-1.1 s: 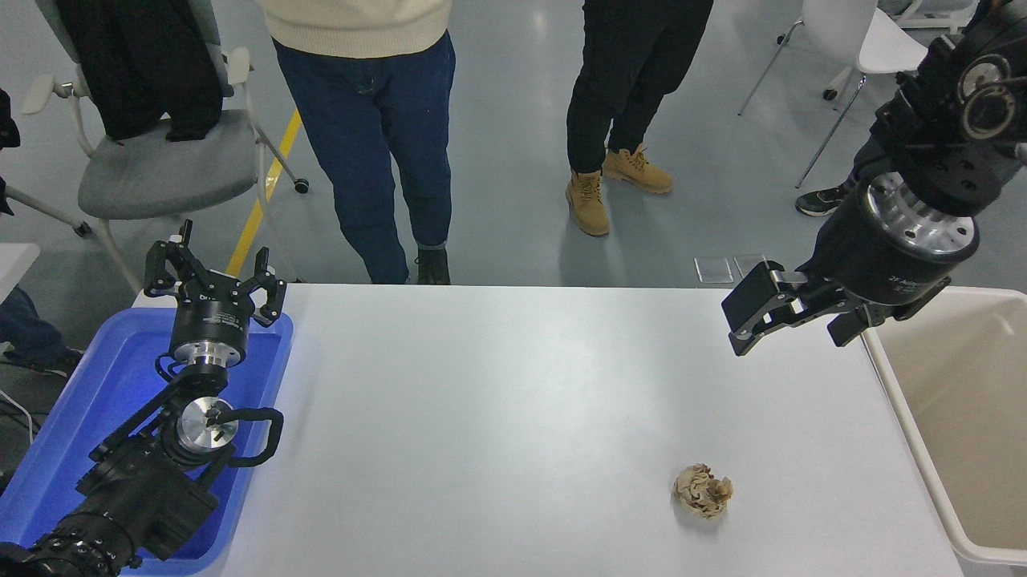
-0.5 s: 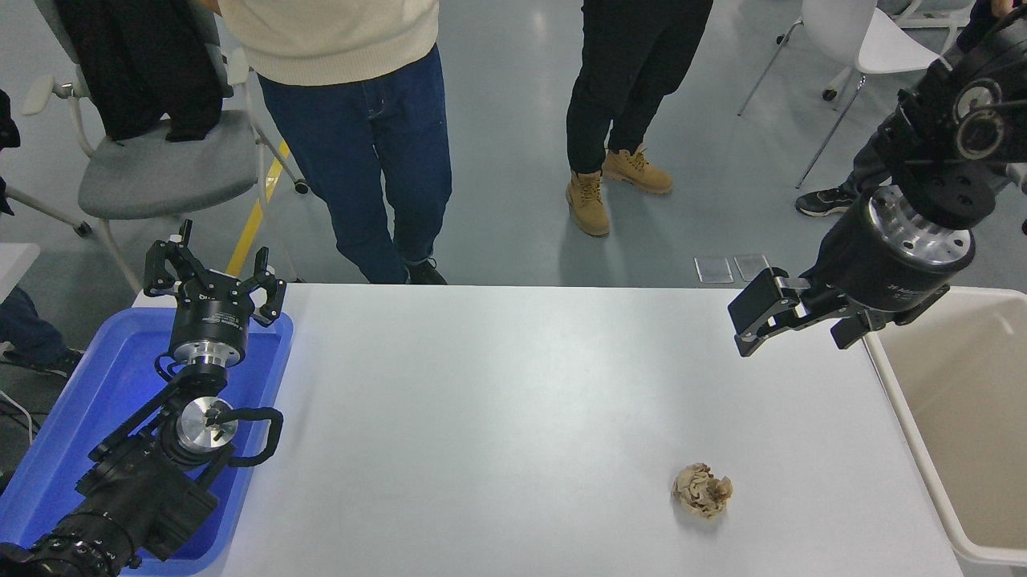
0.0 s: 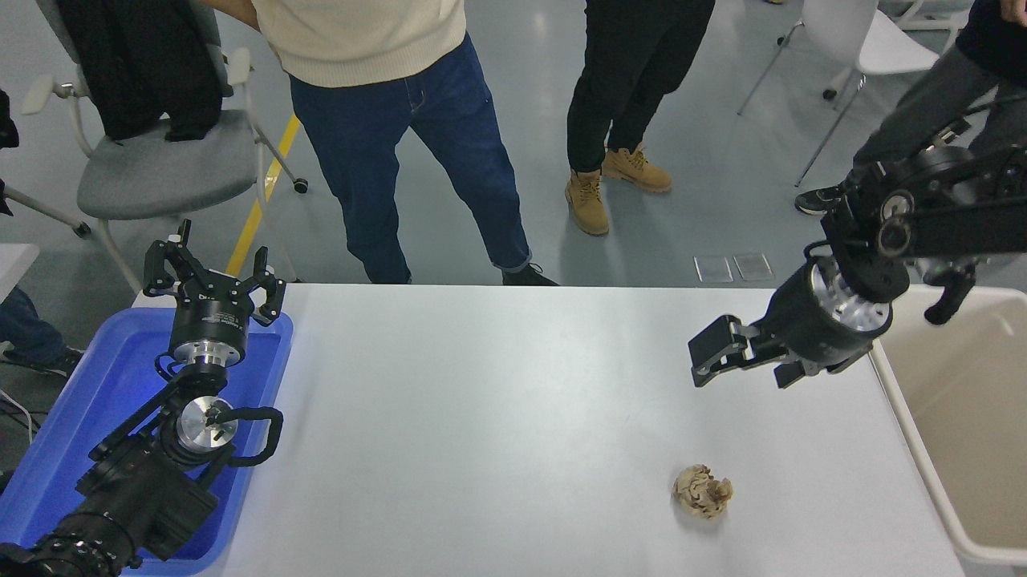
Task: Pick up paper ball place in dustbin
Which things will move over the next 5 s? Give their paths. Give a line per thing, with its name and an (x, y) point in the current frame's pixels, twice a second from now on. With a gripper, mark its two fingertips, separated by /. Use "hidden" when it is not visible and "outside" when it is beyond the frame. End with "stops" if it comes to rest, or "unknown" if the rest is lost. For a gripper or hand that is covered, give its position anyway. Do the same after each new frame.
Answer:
crumpled brown paper ball: (703, 490) (703, 490) (703, 490) (703, 490) (715, 485) (762, 428) (866, 321) (955, 282) (1025, 261) hidden (1012, 417)
right gripper: (700, 381)/(781, 381) (674, 454)/(743, 453) (675, 478)/(730, 474) (672, 488)/(723, 484) (688, 487)/(716, 472) (743, 425)/(759, 407) (845, 320)/(857, 300) (929, 275)/(941, 255) (1016, 256)/(1022, 239) outside (975, 414)/(982, 401)

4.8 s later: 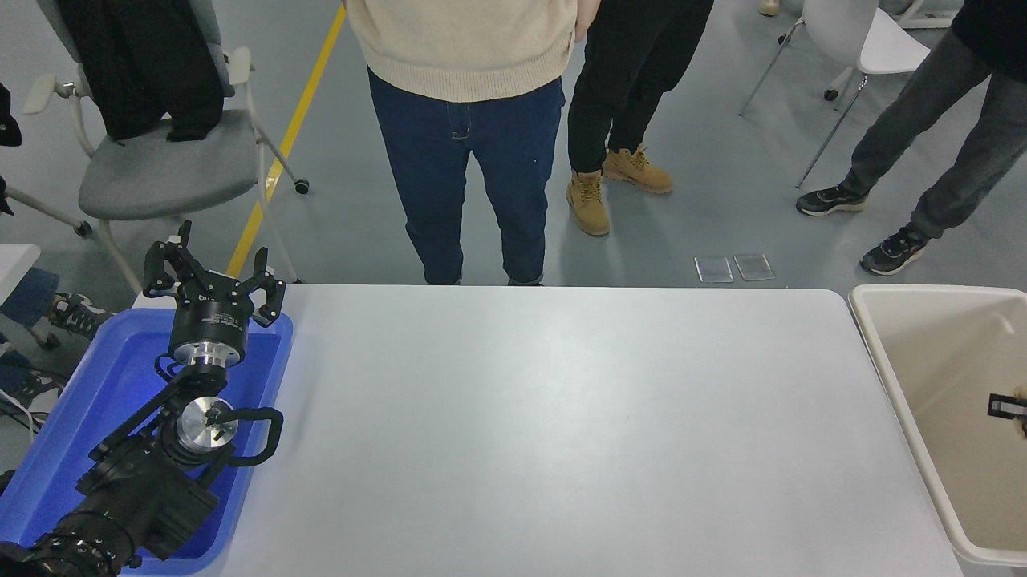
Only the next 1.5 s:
crumpled brown paper ball: (1025, 412) (993, 424) hidden hidden
right gripper: (990, 412)/(996, 399) (954, 417)/(963, 405) (918, 380)/(928, 368) (822, 291)/(851, 240)

